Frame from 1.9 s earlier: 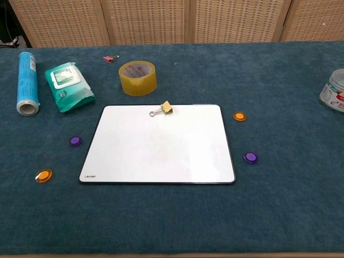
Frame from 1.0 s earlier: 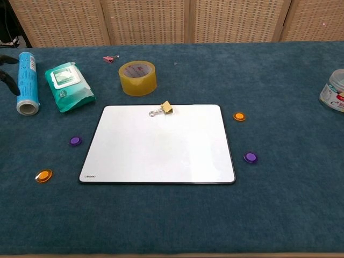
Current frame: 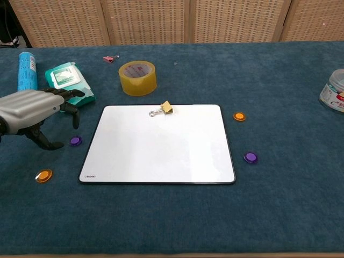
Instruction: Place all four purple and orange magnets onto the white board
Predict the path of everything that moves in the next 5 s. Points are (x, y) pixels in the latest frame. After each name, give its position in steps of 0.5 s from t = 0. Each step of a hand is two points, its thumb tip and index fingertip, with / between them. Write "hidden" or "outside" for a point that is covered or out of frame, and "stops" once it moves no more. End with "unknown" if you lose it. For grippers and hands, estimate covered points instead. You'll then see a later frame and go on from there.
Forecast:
purple round magnet: (75, 141) (76, 141) (77, 140) (74, 136) (98, 119) (120, 122) (124, 124) stops
left robot hand: (62, 145)/(76, 127) (69, 148)/(82, 133) (73, 147)/(83, 135) (72, 143)/(81, 131) (96, 127)/(105, 114) (115, 129)/(132, 101) (91, 139)/(112, 110) (32, 168)/(55, 143) (14, 181)/(34, 160) (26, 183)/(46, 162) (34, 184)/(53, 165)

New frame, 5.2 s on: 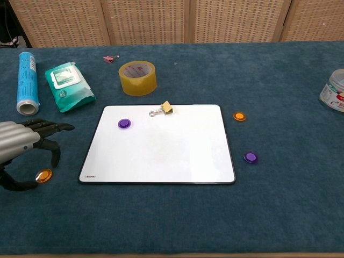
orange round magnet: (44, 176) (44, 176) (46, 167) (92, 155) (119, 159) (126, 163) stops
left robot hand: (37, 184)/(54, 166) (38, 184)/(51, 170) (41, 175)/(52, 160) (87, 164)/(99, 148) (113, 166)/(135, 140) (105, 154)/(138, 107) (84, 130)/(117, 70) outside outside outside outside
right robot hand: outside outside outside outside outside outside outside outside (263, 114)/(244, 85) (248, 120)/(235, 100) (244, 123)/(235, 107)

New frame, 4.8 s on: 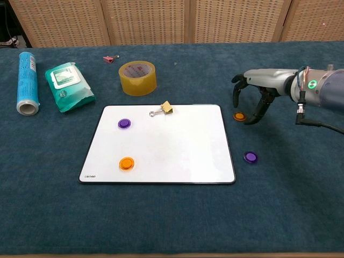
orange round magnet: (240, 116) (240, 116) (240, 116) (238, 115) (237, 112) (218, 122) (186, 148) (171, 157) (170, 163) (169, 166) (169, 166)
right robot hand: (245, 123)/(235, 106) (243, 123)/(235, 108) (242, 123)/(235, 110) (240, 120)/(234, 111) (239, 117)/(233, 108) (221, 128)/(213, 117) (190, 155)/(179, 143) (175, 166)/(164, 152) (175, 171)/(162, 156) (191, 161)/(176, 145) (230, 148)/(214, 132)

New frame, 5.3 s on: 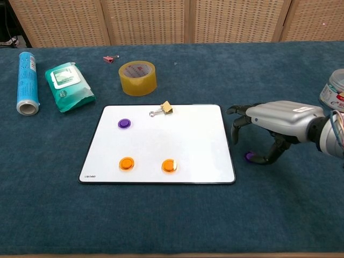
purple round magnet: (250, 157) (250, 157) (250, 157) (250, 157) (252, 156) (255, 155) (254, 146) (204, 117) (171, 114) (164, 120) (163, 124)
right robot hand: (251, 159)/(234, 143) (254, 162)/(241, 147) (254, 163)/(240, 148) (254, 166)/(239, 150) (255, 165)/(242, 150) (257, 162)/(248, 150) (257, 154)/(246, 142) (207, 124)/(197, 114) (172, 121)/(166, 112) (164, 126)/(159, 117) (164, 130)/(157, 120)

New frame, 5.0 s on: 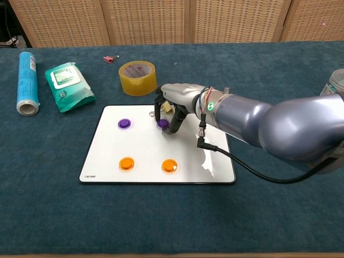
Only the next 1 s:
right robot hand: (164, 130)/(157, 120) (163, 124)/(154, 112) (203, 102)/(179, 56)

